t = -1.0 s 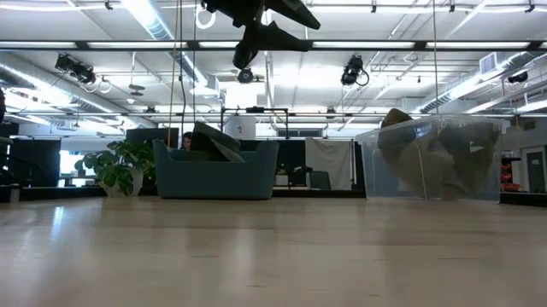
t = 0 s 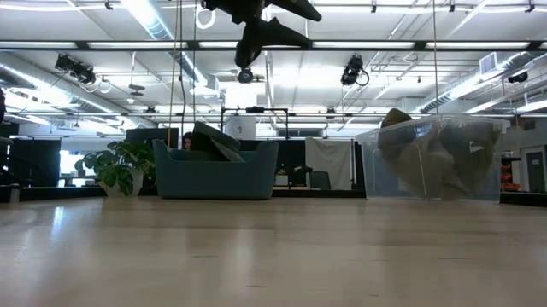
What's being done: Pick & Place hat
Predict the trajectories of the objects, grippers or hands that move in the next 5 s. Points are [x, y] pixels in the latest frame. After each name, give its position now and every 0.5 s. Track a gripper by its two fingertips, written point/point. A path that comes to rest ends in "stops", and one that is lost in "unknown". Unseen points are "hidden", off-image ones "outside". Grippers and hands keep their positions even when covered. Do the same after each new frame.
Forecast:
tan cloth hat: hidden hidden hidden [476, 34] [437, 47] [442, 89] [434, 135] [426, 157] [422, 156] stops
robot's left gripper: [311, 44]/[319, 21] [311, 44]/[319, 21] [311, 44]/[320, 21] [311, 44]/[320, 21] [311, 44]/[320, 21] [310, 48]/[319, 26] [310, 48]/[319, 27] [310, 48]/[319, 27] [310, 48]/[319, 26] outside outside
robot's right gripper: outside outside outside outside [429, 26]/[429, 25] [435, 76]/[435, 76] [426, 122]/[426, 122] [422, 147]/[421, 147] [417, 133]/[413, 129] [384, 43]/[385, 49] outside

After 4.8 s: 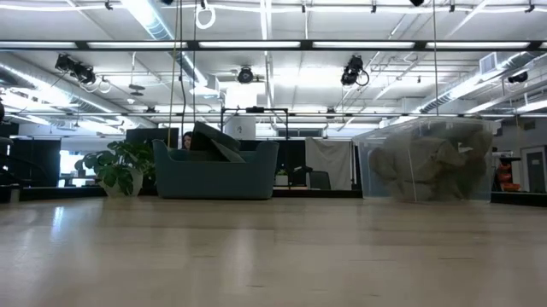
robot's left gripper: outside [188, 3]/outside [166, 47]/[166, 41] [155, 69]/[155, 69] [151, 65]/[151, 65] [150, 70]/[150, 70] [148, 91]/[148, 91] [149, 97]/[149, 97] [148, 104]/[148, 104] [149, 102]/[149, 102] [151, 99]/[151, 99]
robot's right gripper: outside outside [411, 13]/[405, 28] [422, 27]/[415, 42] [429, 42]/[421, 56] [424, 65]/[417, 78] [424, 68]/[417, 79] [423, 76]/[417, 87] stops

